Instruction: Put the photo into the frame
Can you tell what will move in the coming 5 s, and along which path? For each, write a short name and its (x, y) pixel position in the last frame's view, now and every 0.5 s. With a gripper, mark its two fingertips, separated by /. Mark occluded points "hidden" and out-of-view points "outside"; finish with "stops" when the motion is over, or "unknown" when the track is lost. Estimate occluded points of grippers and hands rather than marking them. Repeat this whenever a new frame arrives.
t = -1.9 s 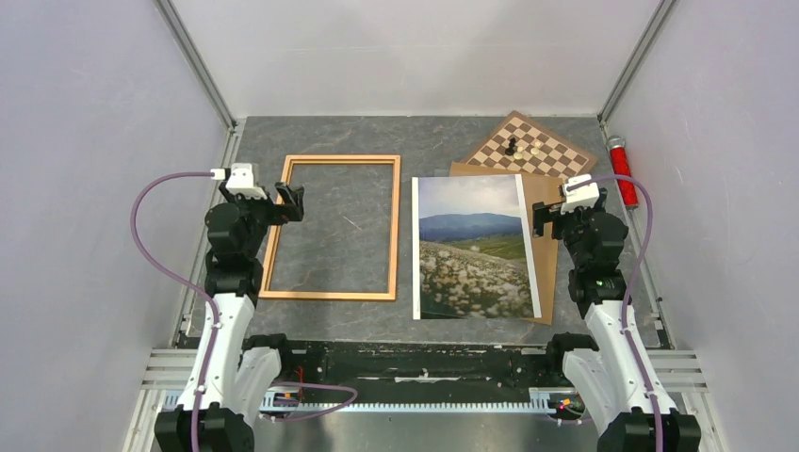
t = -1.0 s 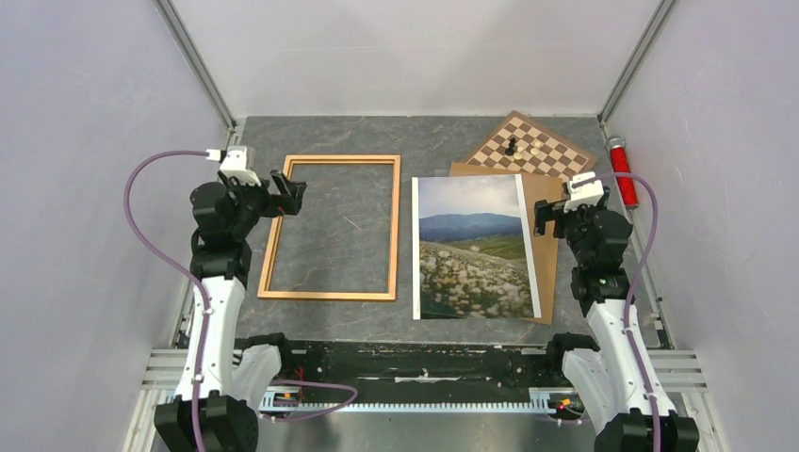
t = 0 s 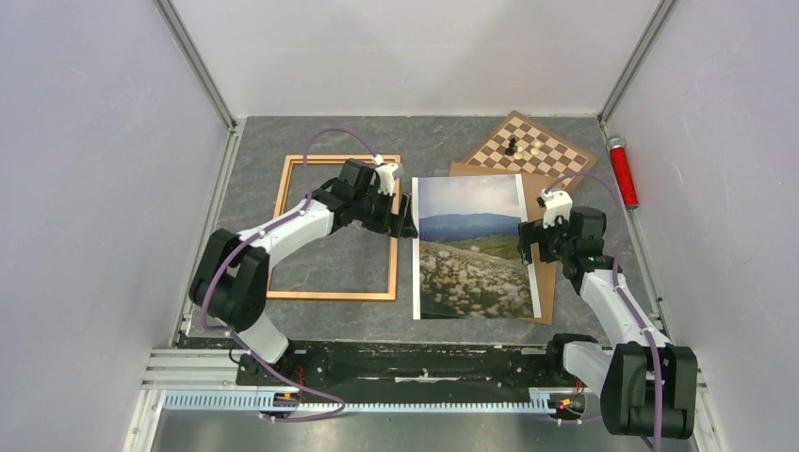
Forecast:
clear plastic sheet: (477, 243) (477, 243) (477, 243) (477, 243) (477, 243) (479, 244) (481, 245) (482, 243) (479, 238) (469, 233) (432, 222)
robot's left gripper: (393, 227)/(416, 234) (402, 238)/(425, 243) (413, 244)/(435, 249) (422, 245)/(444, 250) (425, 245)/(446, 250) (434, 245)/(453, 250) (437, 249)/(449, 252) (442, 242)/(449, 244) (450, 240)/(456, 240) (450, 243)/(450, 243) (412, 213)/(412, 213)
robot's right gripper: (518, 247)/(550, 237) (519, 253)/(549, 244) (518, 257)/(548, 248) (518, 256)/(548, 248) (521, 257)/(550, 249) (519, 255)/(548, 248) (522, 253)/(550, 246) (523, 253)/(551, 246) (520, 252)/(548, 245) (518, 247)/(548, 239) (514, 223)/(545, 213)

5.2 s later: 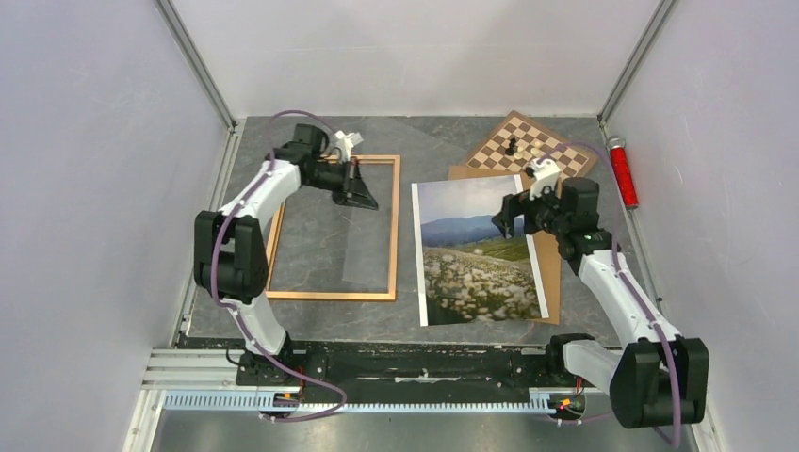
clear plastic sheet: (402, 215) (340, 218) (336, 221) (334, 224) (336, 223) (339, 223) (340, 224) (340, 223) (340, 218) stops
robot's left gripper: (377, 206)/(377, 206) (312, 209)/(312, 209) (301, 211)/(301, 211) (300, 217)/(300, 217) (302, 215)/(302, 215) (305, 223)/(305, 223) (306, 229)/(306, 229) (306, 225)/(306, 225) (306, 217)/(306, 217) stops
robot's right gripper: (492, 219)/(521, 205) (439, 215)/(465, 197) (408, 211)/(430, 194) (397, 211)/(417, 197) (399, 211)/(418, 198) (397, 217)/(412, 208) (399, 223)/(410, 217) stops

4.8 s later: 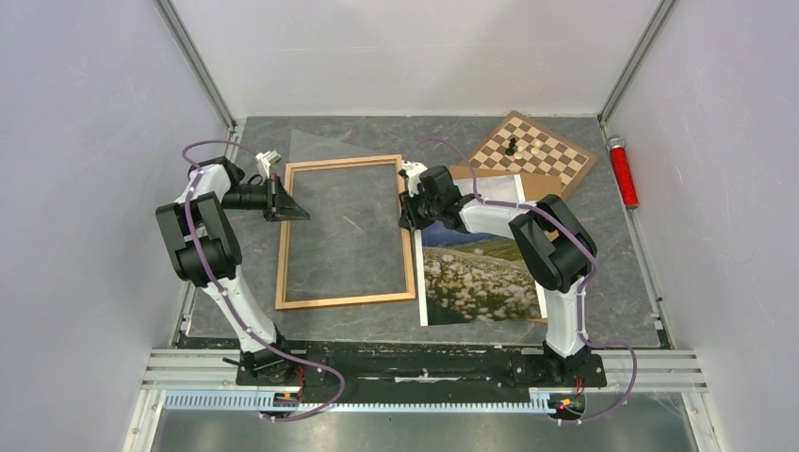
clear plastic sheet: (341, 217) (341, 212) (341, 206) (342, 207) (344, 204) (351, 192) (358, 173) (363, 165) (364, 169) (371, 178) (379, 189)
robot's left gripper: (309, 216)/(309, 216) (308, 210)/(308, 210) (308, 204)/(308, 204) (308, 203)/(308, 203) (313, 209)/(313, 209) (318, 185)/(318, 185) (332, 168)/(332, 168) (336, 156)/(336, 156) (339, 164)/(339, 164) (338, 179)/(338, 179) (342, 195)/(342, 195)
robot's right gripper: (401, 224)/(407, 220) (402, 224)/(408, 220) (404, 224)/(412, 220) (405, 226)/(421, 217) (413, 208)/(428, 200) (416, 207)/(431, 198) (421, 203)/(437, 194) (427, 194)/(443, 185) (437, 194)/(457, 186) (428, 199)/(444, 190) (427, 199)/(436, 191)

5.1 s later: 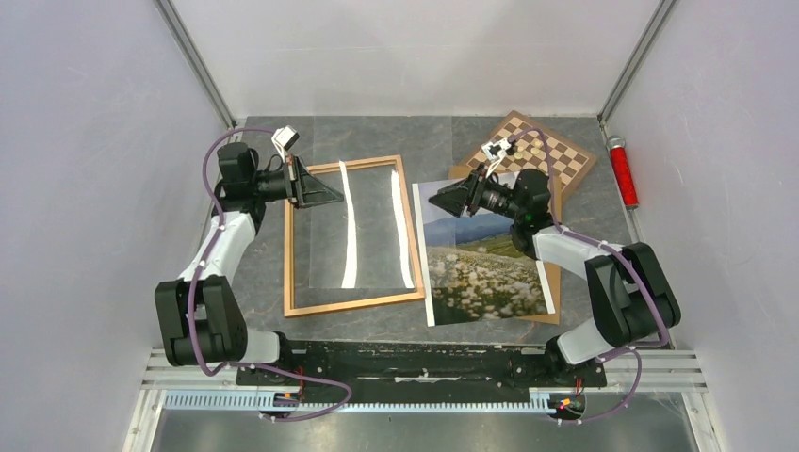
clear plastic sheet: (381, 192) (387, 195) (393, 197) (393, 194) (393, 194) (392, 193) (382, 199) (365, 213) (356, 218) (354, 215) (354, 210)
robot's left gripper: (343, 197)/(343, 197) (345, 204)/(345, 204) (352, 203)/(352, 203) (350, 195)/(350, 195) (349, 194)/(349, 194) (347, 197)/(348, 197) (315, 199)/(320, 197) (282, 202)/(291, 202) (271, 216)/(283, 214) (270, 227)/(282, 225) (275, 224)/(288, 222)
robot's right gripper: (429, 200)/(436, 193) (434, 195)/(439, 189) (430, 201)/(433, 195) (430, 206)/(434, 201) (431, 207)/(434, 202) (433, 203)/(433, 203) (423, 201)/(423, 201) (400, 214)/(400, 214) (394, 210)/(394, 210) (390, 204)/(390, 204) (389, 199)/(389, 199)

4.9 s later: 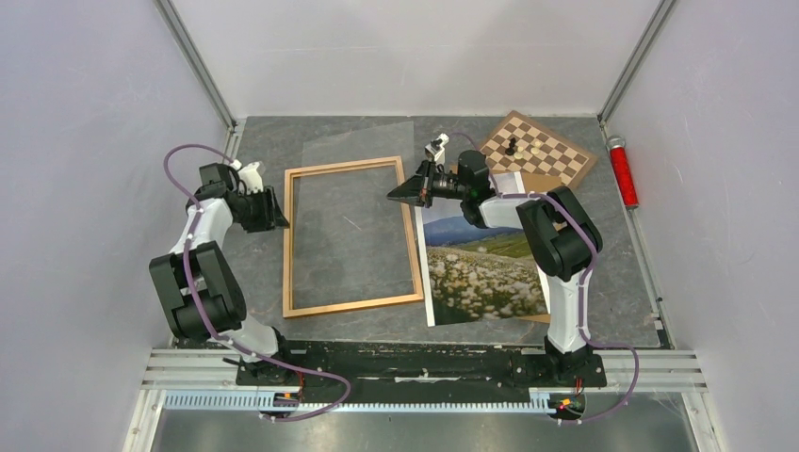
clear plastic sheet: (355, 207) (352, 217) (347, 221) (347, 222) (346, 223) (346, 224) stops
robot's right gripper: (389, 197)/(389, 197) (389, 206)/(389, 206) (383, 211)/(383, 211) (380, 212)/(380, 212) (379, 212)/(379, 212) stops

